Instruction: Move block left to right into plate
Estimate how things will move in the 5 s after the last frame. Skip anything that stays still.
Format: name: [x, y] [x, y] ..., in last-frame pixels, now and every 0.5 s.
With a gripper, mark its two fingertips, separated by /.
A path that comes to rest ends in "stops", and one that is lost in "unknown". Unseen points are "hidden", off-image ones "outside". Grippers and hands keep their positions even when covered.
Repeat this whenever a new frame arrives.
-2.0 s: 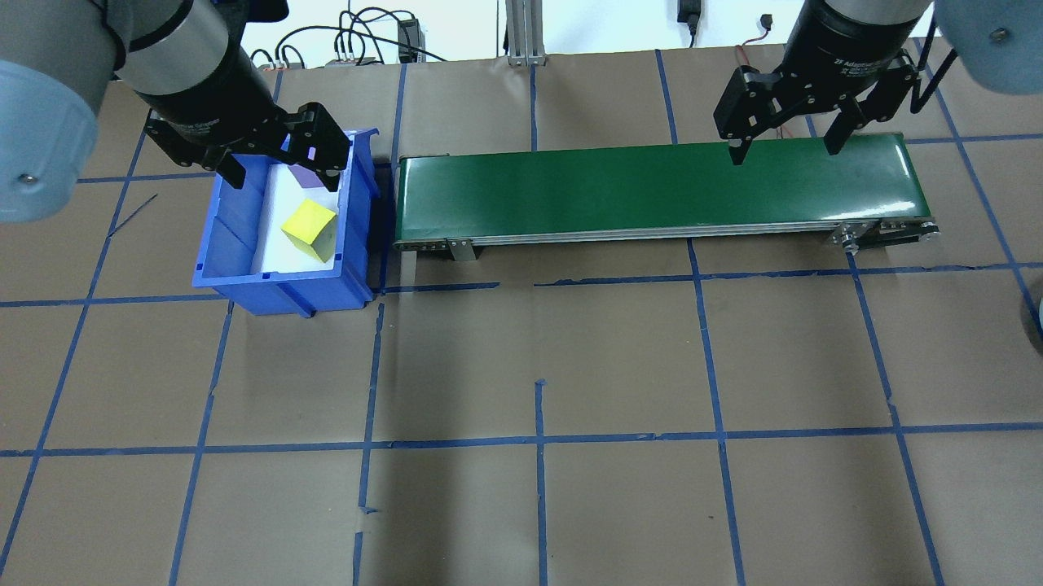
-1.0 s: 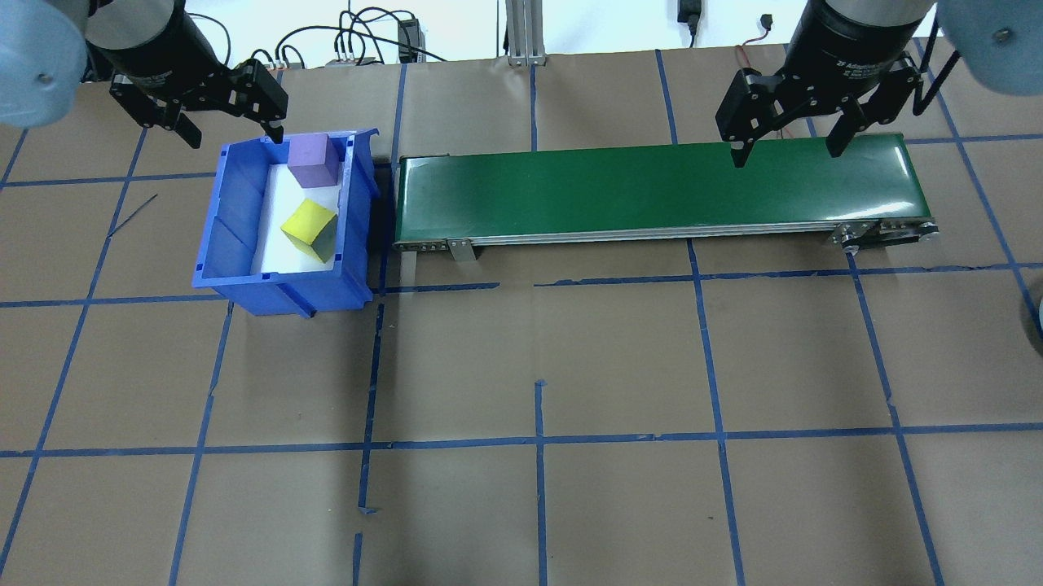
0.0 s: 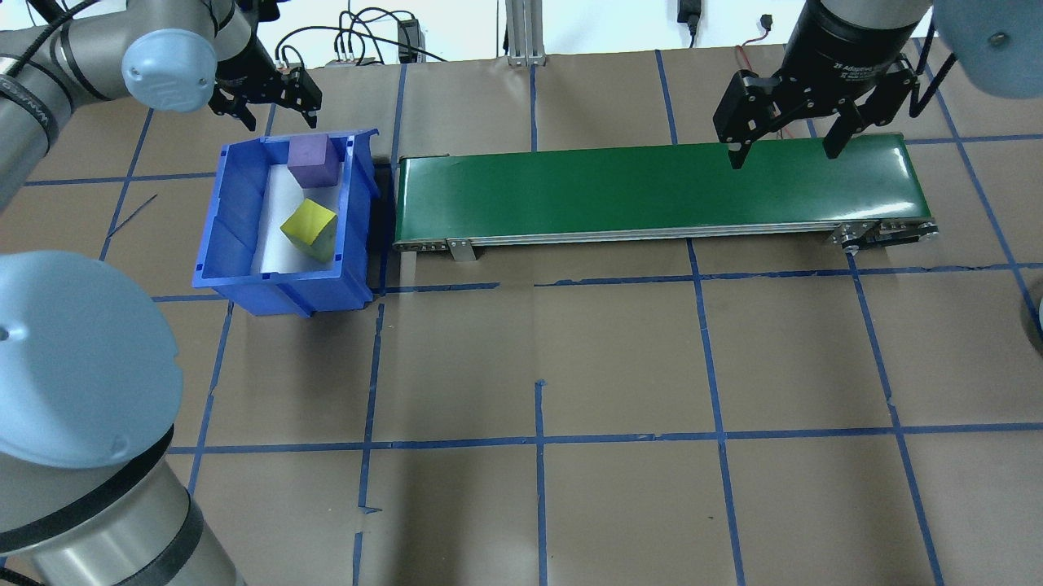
purple block: [313, 160] [313, 160] [312, 161] [306, 153] [325, 136] [414, 157] [463, 167] [489, 164] [505, 162] [532, 161] [554, 160]
robot's left gripper: [262, 129]/[317, 127] [282, 149]/[333, 146] [301, 164]/[338, 162] [298, 159]/[334, 157] [292, 120]/[335, 117] [392, 147]/[437, 146] [437, 180]/[493, 183] [406, 145]/[469, 146] [280, 136]/[344, 136] [244, 155]/[294, 178] [264, 194]/[308, 217]
robot's right gripper: [736, 160]/[824, 152] [736, 159]/[825, 150] [743, 159]/[833, 148] [742, 157]/[832, 147] [743, 156]/[832, 146] [748, 157]/[838, 146] [782, 148]/[872, 143] [890, 139]/[975, 137] [903, 133]/[975, 132] [847, 122]/[903, 130] [809, 118]/[856, 134]

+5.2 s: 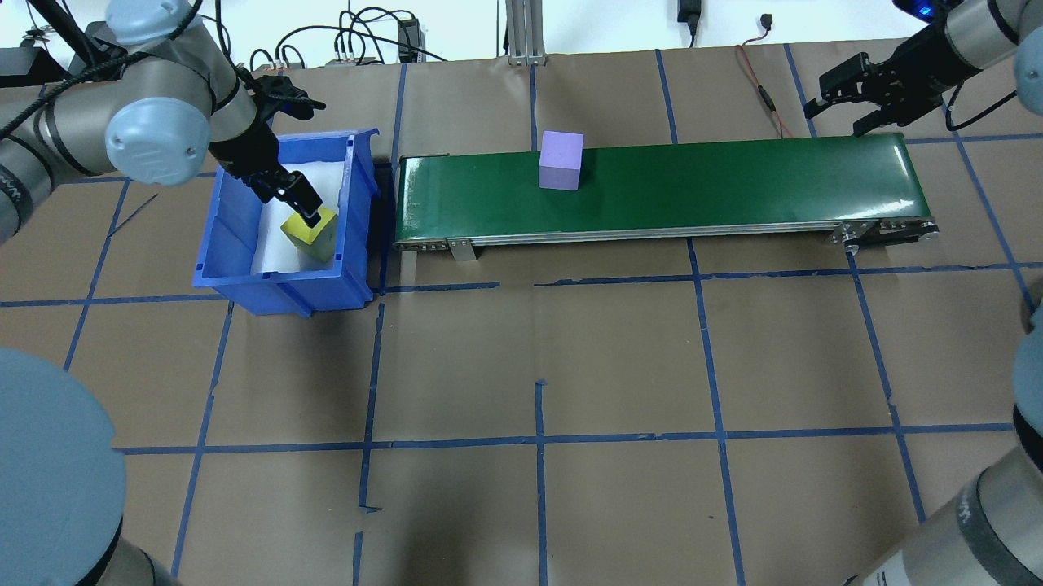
purple block: [561, 160] [581, 159] [606, 158] [628, 157] [647, 156] [663, 156] [688, 155] [715, 153] [739, 151] [761, 151] [781, 150]
yellow block: [310, 230] [307, 224] [290, 191] [334, 174] [404, 171] [434, 177] [460, 181] [485, 182] [509, 181] [529, 181] [549, 179]
robot's left gripper: [273, 203]/[316, 225] [300, 230]/[321, 241] [278, 190]/[304, 198] [303, 161]/[338, 163] [403, 172]/[437, 176] [417, 175]/[474, 183] [395, 154]/[460, 163] [309, 181]/[390, 193] [288, 197]/[374, 204] [252, 206]/[339, 208] [249, 207]/[337, 207]
robot's right gripper: [806, 113]/[852, 131] [793, 114]/[841, 135] [791, 116]/[840, 136] [790, 116]/[839, 136] [791, 117]/[839, 136] [790, 119]/[839, 138] [789, 120]/[838, 140] [788, 123]/[837, 143] [787, 124]/[835, 143] [782, 124]/[831, 145] [775, 133]/[825, 153]

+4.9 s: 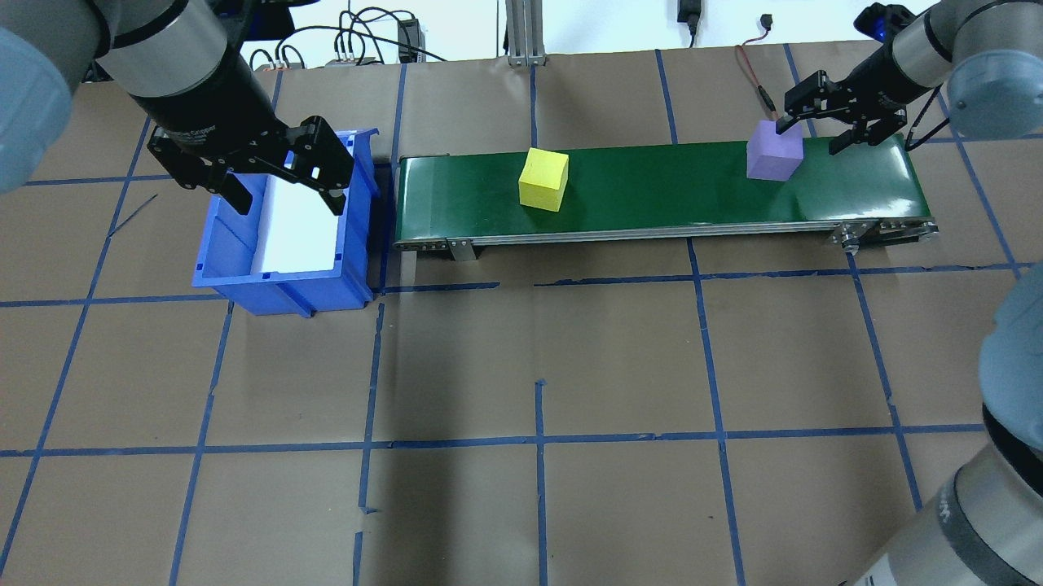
purple block: [774, 150] [802, 151] [853, 153] [1011, 190] hidden hidden hidden hidden hidden hidden hidden
yellow block: [543, 179] [570, 178] [594, 177] [616, 176] [638, 174] [661, 174] [683, 173] [706, 171] [727, 170] [749, 169] [774, 168]
robot's left gripper: [250, 207]/[337, 208] [249, 206]/[336, 207] [249, 207]/[336, 208] [249, 208]/[336, 209] [249, 208]/[336, 209] [245, 201]/[333, 196] [243, 185]/[331, 180] [243, 183]/[331, 179] stops
robot's right gripper: [777, 131]/[827, 151] [784, 148]/[820, 160] [836, 156]/[852, 158] [1011, 190]/[1031, 189] outside outside outside [928, 152]/[991, 168] [846, 114]/[898, 144] [794, 104]/[843, 138] [783, 117]/[831, 150]

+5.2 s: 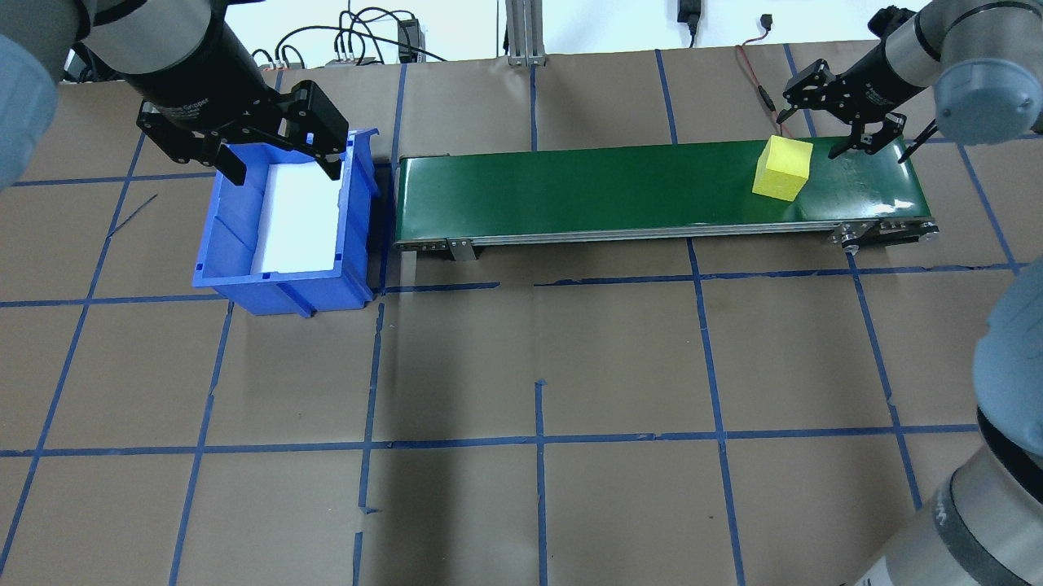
yellow block: [782, 168] [803, 168] [845, 174] [992, 197] hidden hidden hidden hidden hidden hidden hidden
robot's right gripper: [780, 121]/[829, 154] [777, 151]/[823, 175] [820, 177]/[835, 181] [962, 199]/[980, 199] outside outside outside outside outside [960, 231]/outside [822, 193]/[916, 198]

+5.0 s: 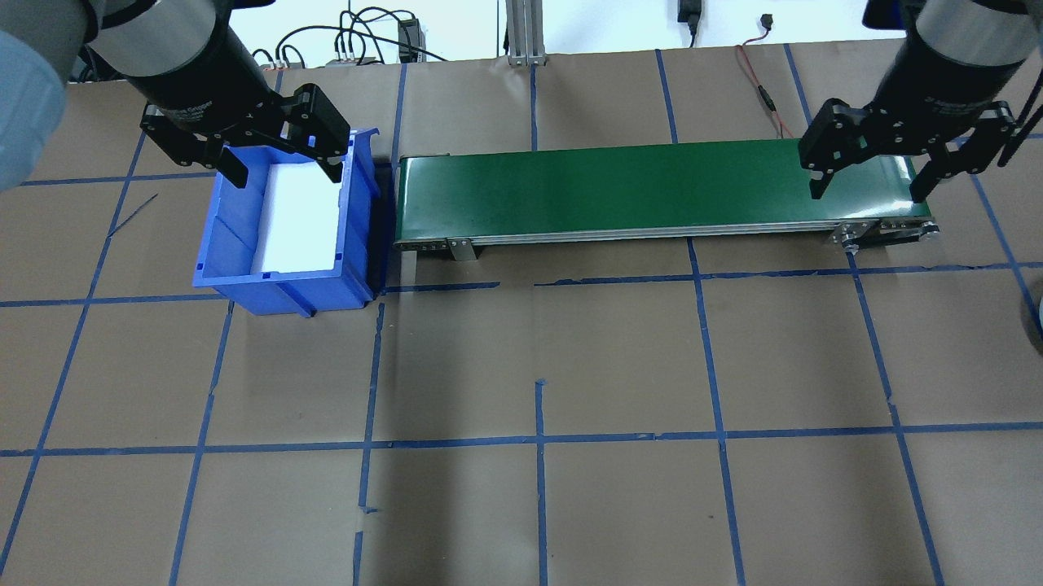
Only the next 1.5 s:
robot's right gripper: [819, 193]/[913, 197] [739, 171]/[834, 173] [716, 156]/[808, 159] [709, 155]/[799, 159]

